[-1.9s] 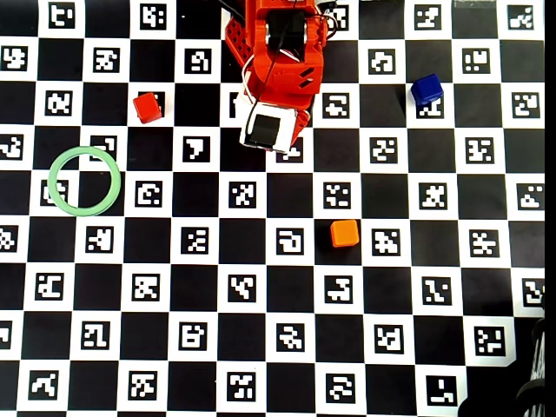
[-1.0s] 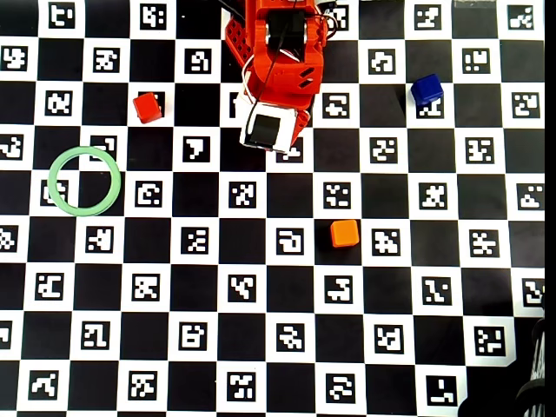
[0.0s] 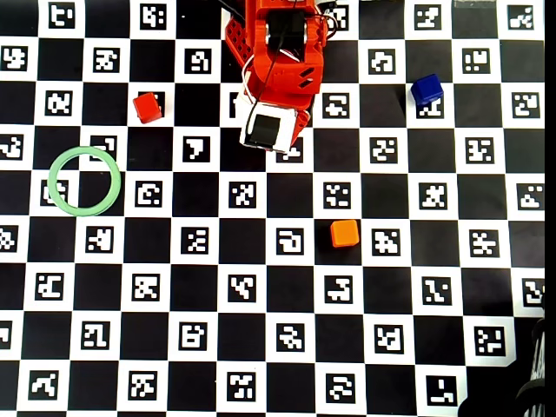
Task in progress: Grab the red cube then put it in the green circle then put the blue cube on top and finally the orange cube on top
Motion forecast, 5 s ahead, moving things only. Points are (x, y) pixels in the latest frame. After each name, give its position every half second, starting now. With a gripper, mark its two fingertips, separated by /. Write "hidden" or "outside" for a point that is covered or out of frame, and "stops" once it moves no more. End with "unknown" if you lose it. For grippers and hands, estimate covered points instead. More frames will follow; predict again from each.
red robot gripper: (280, 122)/(281, 115) (279, 122)/(280, 115) (279, 122)/(280, 115) (260, 126)/(263, 114) (212, 136)/(221, 113) (165, 146)/(178, 112) (121, 154)/(136, 101) (122, 155)/(129, 91) (134, 145)/(134, 83) (143, 138)/(136, 80) (154, 140)/(140, 84)

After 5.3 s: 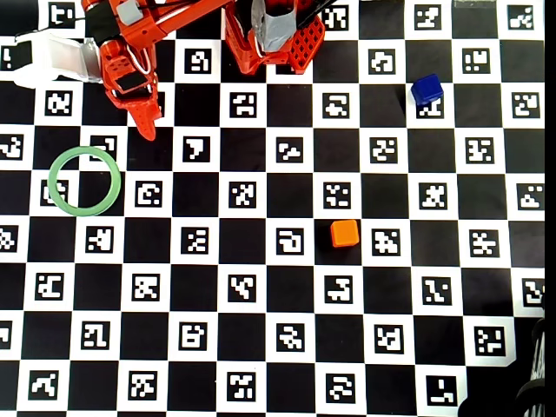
red cube: (147, 107) (147, 107) (147, 107) (147, 107) (147, 107) (147, 107) (147, 107) (146, 102) (132, 105) (112, 115) (91, 146)
red robot gripper: (152, 140)/(139, 86) (148, 140)/(138, 88) (152, 140)/(139, 89) (156, 139)/(140, 89) (160, 137)/(142, 89) (159, 142)/(142, 90) (155, 136)/(142, 90) (150, 120)/(142, 90) (133, 122)/(127, 93) (112, 134)/(108, 104) (87, 165)/(89, 134)

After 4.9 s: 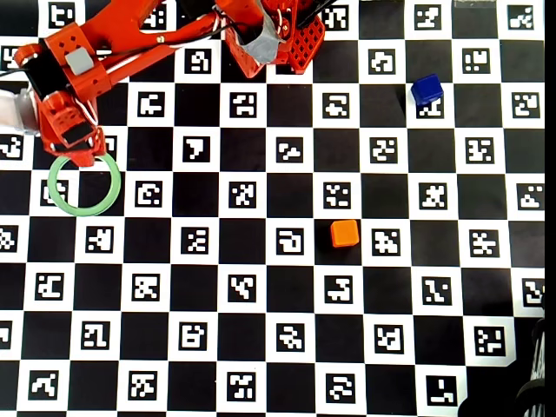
red cube: (93, 142) (84, 162) (80, 176) (81, 175) (82, 175) (83, 175) (85, 178) stops
red robot gripper: (89, 161)/(90, 130) (80, 180)/(84, 150) (75, 193)/(81, 164) (76, 192)/(82, 163) (76, 192)/(83, 163) (77, 192)/(83, 163) (80, 195)/(86, 166) (79, 201)/(85, 164) (78, 206)/(84, 163) (78, 207)/(84, 157) (81, 191)/(90, 136)

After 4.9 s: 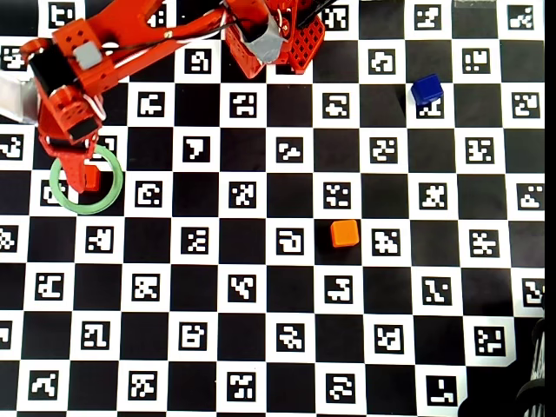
red robot gripper: (80, 192)/(87, 139) (85, 185)/(101, 123) (151, 207)/(171, 140) (246, 208)/(261, 140) (316, 192)/(324, 124) (377, 174)/(379, 106) (402, 149)/(407, 85) (468, 120)/(460, 59) (446, 117)/(448, 59) (453, 124)/(448, 65) (452, 131)/(444, 71)

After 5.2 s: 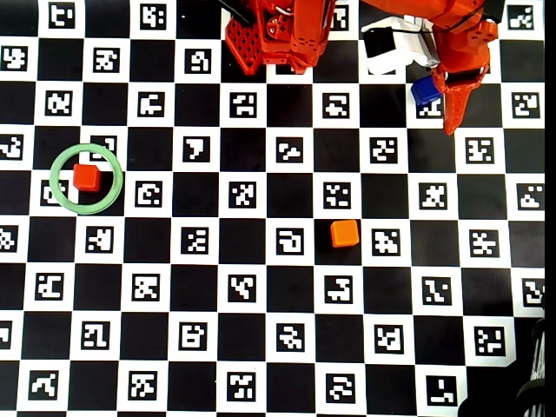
blue cube: (427, 89) (427, 89) (427, 89) (427, 89) (427, 89) (427, 89) (427, 89) (426, 87) (425, 87) (429, 93) (427, 129)
red robot gripper: (449, 134)/(441, 74) (440, 132)/(434, 74) (440, 132)/(430, 74) (446, 134)/(423, 77) (445, 132)/(423, 77) (439, 129)/(422, 77) (438, 129)/(422, 76) (435, 113)/(421, 75) (432, 103)/(420, 74) (437, 109)/(424, 80) (436, 146)/(421, 118)

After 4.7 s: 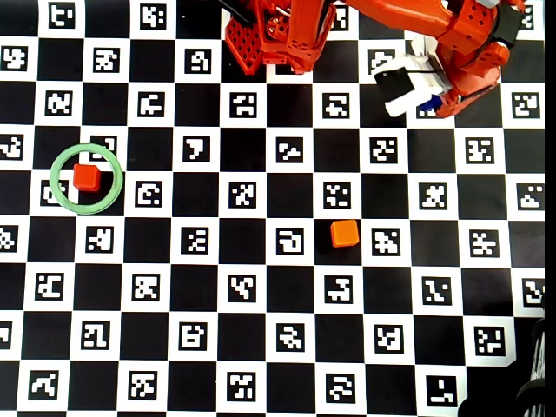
blue cube: (432, 96) (423, 151) hidden (153, 214) (80, 179) (63, 167) (74, 166) (81, 166) (84, 168) (86, 171) (84, 173)
red robot gripper: (440, 113)/(427, 84) (434, 168)/(418, 140) (297, 242)/(289, 211) (159, 228)/(152, 201) (76, 198)/(82, 167) (60, 184)/(65, 155) (69, 184)/(75, 154) (76, 184)/(83, 154) (80, 186)/(86, 156) (82, 189)/(87, 159) (82, 190)/(85, 161)

